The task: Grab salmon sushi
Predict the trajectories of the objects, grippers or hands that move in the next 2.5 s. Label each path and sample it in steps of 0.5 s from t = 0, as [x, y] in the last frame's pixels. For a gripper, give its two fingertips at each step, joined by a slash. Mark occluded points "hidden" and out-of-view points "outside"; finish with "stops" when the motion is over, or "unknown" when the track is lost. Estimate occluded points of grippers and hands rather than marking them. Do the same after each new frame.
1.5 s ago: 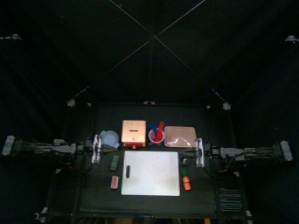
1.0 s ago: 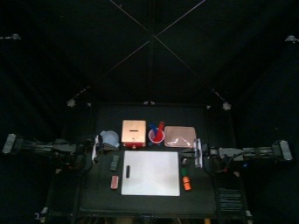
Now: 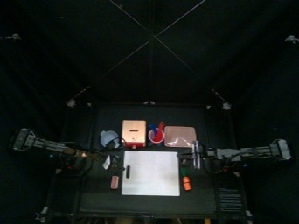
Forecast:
robot's left gripper: [123, 164]/[124, 169] [122, 155]/[125, 160] [120, 149]/[124, 154] [114, 148]/[119, 153] [107, 157]/[115, 161] [109, 170]/[117, 174]

